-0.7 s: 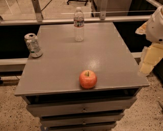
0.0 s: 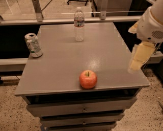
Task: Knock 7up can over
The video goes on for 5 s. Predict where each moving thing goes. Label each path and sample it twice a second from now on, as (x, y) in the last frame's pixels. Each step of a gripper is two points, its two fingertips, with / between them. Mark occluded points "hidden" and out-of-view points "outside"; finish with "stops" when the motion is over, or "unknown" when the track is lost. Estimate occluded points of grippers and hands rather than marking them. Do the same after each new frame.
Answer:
silver 7up can: (34, 45) (34, 45) (34, 45) (34, 45) (34, 45) (34, 45) (34, 45) (35, 44) (36, 43) (41, 40) (51, 34)
robot gripper with yellow fingers: (131, 71)/(129, 31) (101, 60)/(105, 26) (86, 58)/(93, 27) (78, 59)/(87, 29) (60, 54)/(71, 30) (40, 49)/(53, 30) (27, 50)/(39, 33) (28, 49)/(38, 35) (29, 48)/(36, 38) (34, 45)/(39, 38) (46, 40)/(50, 33)

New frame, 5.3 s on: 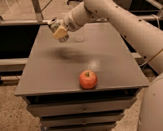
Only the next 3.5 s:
silver 7up can: (58, 30) (61, 40) (61, 52) (62, 55) (63, 57) (63, 59) stops
robot gripper with yellow fingers: (54, 37)/(57, 30) (59, 48)/(61, 40) (62, 61)/(61, 50) (66, 64)/(61, 51) (70, 68)/(62, 51) (75, 70)/(65, 49) (83, 68)/(76, 44) (91, 66)/(86, 40)

